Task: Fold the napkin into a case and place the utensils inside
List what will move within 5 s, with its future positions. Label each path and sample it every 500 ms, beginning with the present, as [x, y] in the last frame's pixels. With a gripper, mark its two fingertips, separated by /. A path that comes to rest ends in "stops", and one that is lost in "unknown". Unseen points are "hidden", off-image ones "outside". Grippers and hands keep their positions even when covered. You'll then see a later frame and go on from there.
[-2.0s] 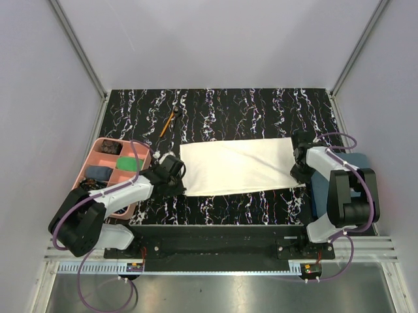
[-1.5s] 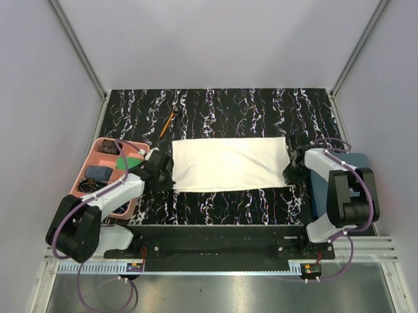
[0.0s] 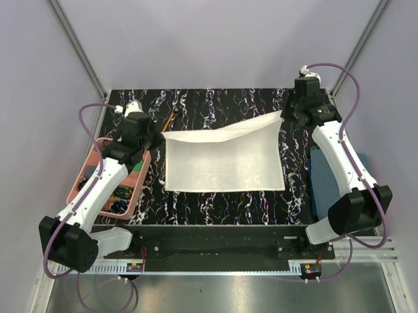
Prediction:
white cloth napkin: [225, 158] [224, 163] [224, 164] [224, 167] [224, 171] [226, 176] [222, 169] [224, 165] [226, 168] [228, 170] [229, 171]
robot's left gripper: [161, 136]/[161, 136] [165, 177]/[165, 177] [167, 182]/[167, 182] [164, 183]/[164, 183] [162, 185]/[162, 185] [161, 188]/[161, 188] [162, 189]/[162, 189] [163, 181]/[163, 181] [164, 189]/[164, 189] [160, 185]/[167, 182] [185, 178]/[190, 177]
robot's right gripper: [285, 113]/[285, 113] [281, 156]/[281, 156] [280, 172]/[280, 172] [282, 174]/[282, 174] [283, 181]/[283, 181] [284, 198]/[284, 198] [278, 186]/[278, 186] [285, 168]/[285, 168] [287, 184]/[287, 184] [287, 189]/[287, 189] [288, 191]/[288, 191]

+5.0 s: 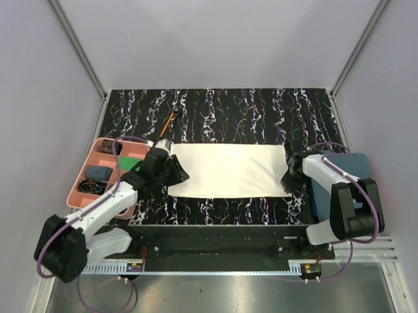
robot's left gripper: [183, 178]/[188, 176] [193, 176]/[198, 175] [196, 176]/[200, 175] [198, 170]/[203, 169] [204, 142]/[206, 141] [187, 146]/[189, 145] [176, 150]/[178, 148] [188, 144]/[194, 142] [222, 158]/[227, 158] [224, 158]/[229, 157] [227, 158]/[232, 157]
robot's right gripper: [288, 191]/[288, 191] [287, 192]/[292, 196] [289, 192]/[291, 193] [284, 171]/[299, 180] [274, 142]/[281, 145] [270, 147]/[276, 149] [275, 149]/[281, 152] [277, 148]/[293, 156] [284, 167]/[293, 171] [286, 169]/[289, 170] [290, 166]/[290, 166]

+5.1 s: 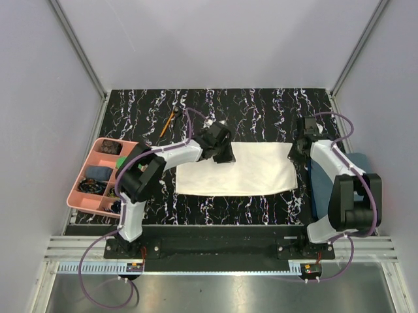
white cloth napkin: [235, 169] [237, 170] [235, 170] [230, 169] [224, 170] [224, 170] [224, 171] [223, 171] stops
robot's left gripper: [231, 161]/[235, 160] [243, 163]/[245, 162] [212, 165]/[215, 164] [206, 174]/[209, 173] [206, 176]/[209, 175] [195, 176]/[198, 175] [198, 176]/[200, 175] [198, 176]/[200, 175] [198, 176]/[200, 175] [190, 180]/[195, 178] [182, 158]/[192, 152]
robot's right gripper: [294, 161]/[294, 161] [291, 152]/[291, 152] [264, 145]/[264, 145] [235, 148]/[235, 148] [219, 149]/[219, 149] [218, 154]/[218, 154] [211, 159]/[211, 159] [206, 159]/[206, 159] [202, 159]/[202, 159] [198, 161]/[201, 162] [203, 158]/[213, 160]

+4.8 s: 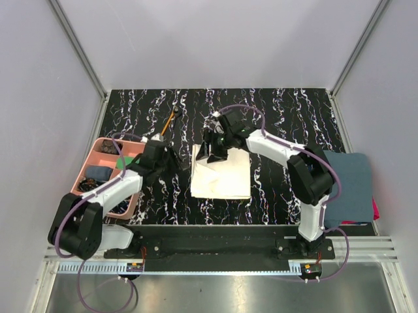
robot's left gripper: [178, 171]/[187, 167] [187, 155]/[197, 148] [192, 157]/[200, 150] [197, 151]/[198, 151] [192, 156]/[197, 154] [170, 151]/[183, 145] [189, 170]/[197, 168] [203, 191]/[208, 190] [199, 190]/[213, 190] [173, 169]/[186, 164] [178, 163]/[186, 159]
robot's right gripper: [198, 159]/[208, 161] [210, 168]/[220, 170] [209, 170]/[218, 172] [210, 172]/[221, 173] [207, 173]/[216, 173] [186, 178]/[191, 178] [215, 174]/[226, 175] [243, 187]/[247, 189] [250, 165]/[263, 167] [253, 167]/[262, 168] [263, 157]/[264, 157]

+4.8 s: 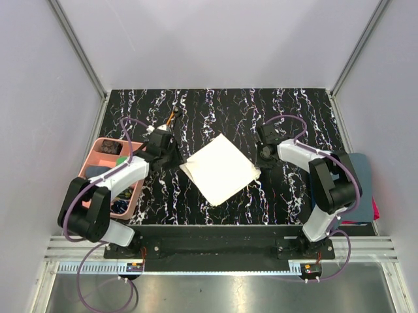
white cloth napkin: [220, 170] [224, 167] [227, 165] stops
robot's left gripper: [177, 164]/[185, 161] [180, 162]/[191, 158] [188, 166]/[195, 163] [191, 167]/[198, 165] [192, 169]/[198, 167] [193, 169]/[198, 168] [193, 169]/[197, 168] [191, 171]/[193, 170] [190, 171]/[195, 170] [194, 170]/[196, 170] [195, 170]/[195, 170]
robot's right gripper: [258, 167]/[262, 168] [260, 140]/[272, 141] [243, 175]/[253, 179] [233, 192]/[241, 196] [234, 196]/[241, 200] [233, 196]/[239, 199] [236, 198]/[237, 198] [242, 196]/[242, 196] [244, 199]/[244, 199] [242, 197]/[246, 199] [238, 194]/[248, 198]

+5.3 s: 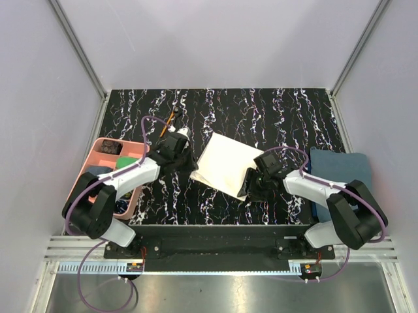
white cloth napkin: [228, 166] [226, 167] [225, 168] [225, 170] [225, 170] [225, 170] [231, 173] [239, 181] stops
robot's left gripper: [197, 167]/[197, 167] [184, 176]/[192, 175] [191, 176]/[196, 175] [190, 184]/[200, 183] [205, 177]/[210, 176] [206, 177]/[210, 177] [214, 183]/[218, 183] [229, 197]/[232, 198] [207, 172]/[212, 171] [195, 170]/[200, 169] [194, 171]/[199, 170]
robot's right gripper: [239, 195]/[249, 199] [242, 188]/[251, 192] [242, 181]/[251, 183] [257, 170]/[273, 175] [257, 187]/[266, 190] [257, 188]/[259, 189] [264, 189]/[264, 189] [267, 186]/[267, 186] [242, 175]/[242, 175] [215, 166]/[215, 166] [210, 166]/[210, 166]

